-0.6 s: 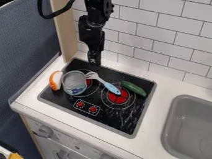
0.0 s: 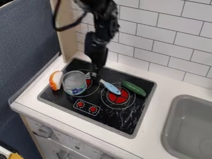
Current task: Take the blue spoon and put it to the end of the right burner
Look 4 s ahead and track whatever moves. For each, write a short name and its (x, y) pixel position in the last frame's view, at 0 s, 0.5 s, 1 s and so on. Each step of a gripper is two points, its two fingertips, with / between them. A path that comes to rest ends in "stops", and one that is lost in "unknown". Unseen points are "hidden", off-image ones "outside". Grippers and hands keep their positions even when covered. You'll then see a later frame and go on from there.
spatula with blue handle: (103, 83) (103, 83) (103, 83) (102, 84) (104, 72) (108, 77) (110, 97) (105, 115) (103, 120)
tin can with blue label: (75, 83) (75, 83) (75, 83) (72, 86) (70, 87) stops
black robot gripper: (94, 81)/(100, 73) (97, 86)/(103, 78) (100, 92)/(107, 82) (102, 93)/(107, 85) (104, 80)/(108, 73) (110, 85)/(114, 78) (112, 106)/(116, 99) (105, 125)/(110, 118) (103, 128)/(108, 121)

